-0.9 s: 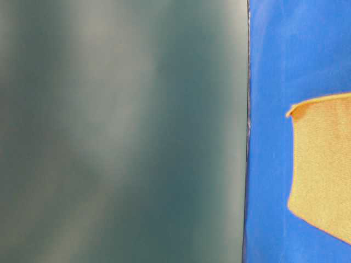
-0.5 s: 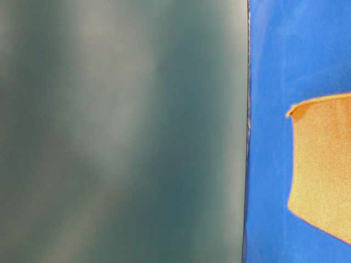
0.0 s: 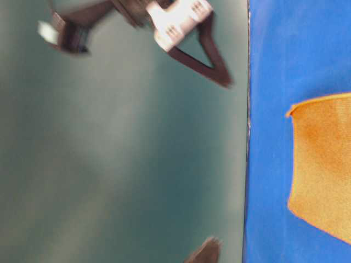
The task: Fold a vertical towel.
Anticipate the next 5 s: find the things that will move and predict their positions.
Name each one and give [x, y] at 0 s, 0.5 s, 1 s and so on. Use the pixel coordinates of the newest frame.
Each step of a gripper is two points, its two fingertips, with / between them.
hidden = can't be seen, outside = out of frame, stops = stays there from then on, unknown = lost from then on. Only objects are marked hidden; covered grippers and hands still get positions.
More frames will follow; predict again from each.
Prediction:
orange towel: [324, 164] [324, 164] [322, 163] [321, 162] [314, 162] [304, 161] [305, 166] [340, 163] [347, 153] [347, 149] [347, 149]
left gripper: [212, 238]/[220, 242] [283, 205]/[289, 208] [294, 194]/[300, 198] [286, 191]/[291, 194] [273, 188]/[279, 192] [254, 191]/[260, 194] [277, 224]/[283, 229] outside outside outside outside
right gripper: [228, 87]/[232, 83] [281, 108]/[286, 103] [296, 111]/[300, 107] [297, 109]/[302, 105] [285, 111]/[289, 107] [263, 115]/[268, 111] [274, 105]/[281, 100] [347, 95]/[350, 88] outside outside outside

